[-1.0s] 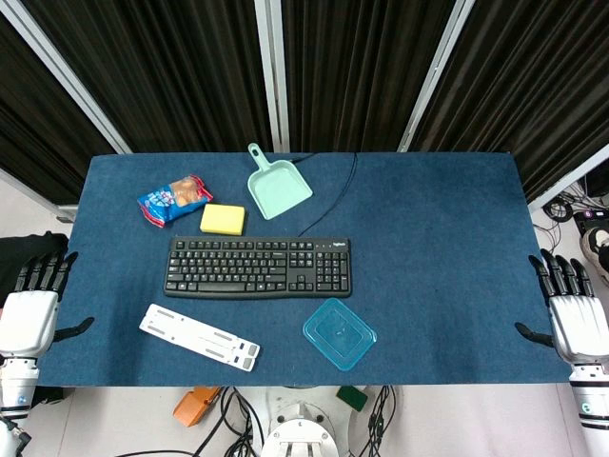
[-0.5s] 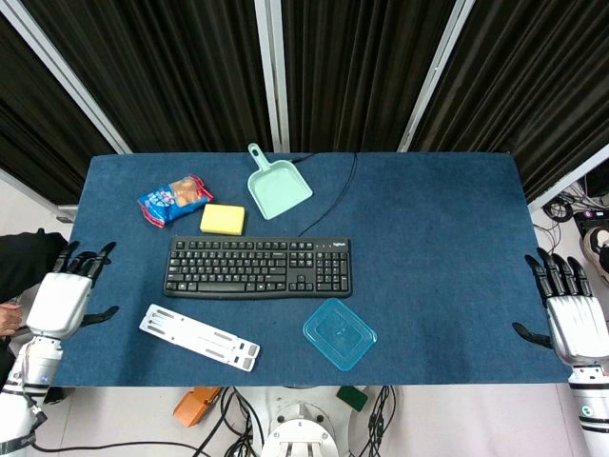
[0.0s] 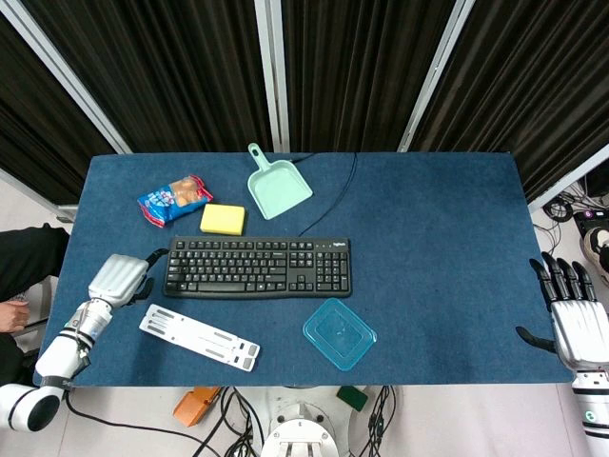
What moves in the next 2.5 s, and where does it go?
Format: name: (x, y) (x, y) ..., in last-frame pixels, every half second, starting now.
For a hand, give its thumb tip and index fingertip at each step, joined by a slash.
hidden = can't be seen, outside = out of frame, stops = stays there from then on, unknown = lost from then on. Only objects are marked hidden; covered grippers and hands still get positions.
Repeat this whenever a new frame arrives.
left robot hand: (152, 279)/(168, 251) (157, 292)/(175, 264) (161, 295)/(178, 269) (158, 287)/(171, 259) (113, 282)/(111, 241) (85, 302)/(69, 248)
right robot hand: (518, 328)/(532, 260) (518, 329)/(532, 261) (519, 329)/(533, 262) (521, 330)/(537, 263) (525, 334)/(542, 266) (525, 336)/(543, 268)

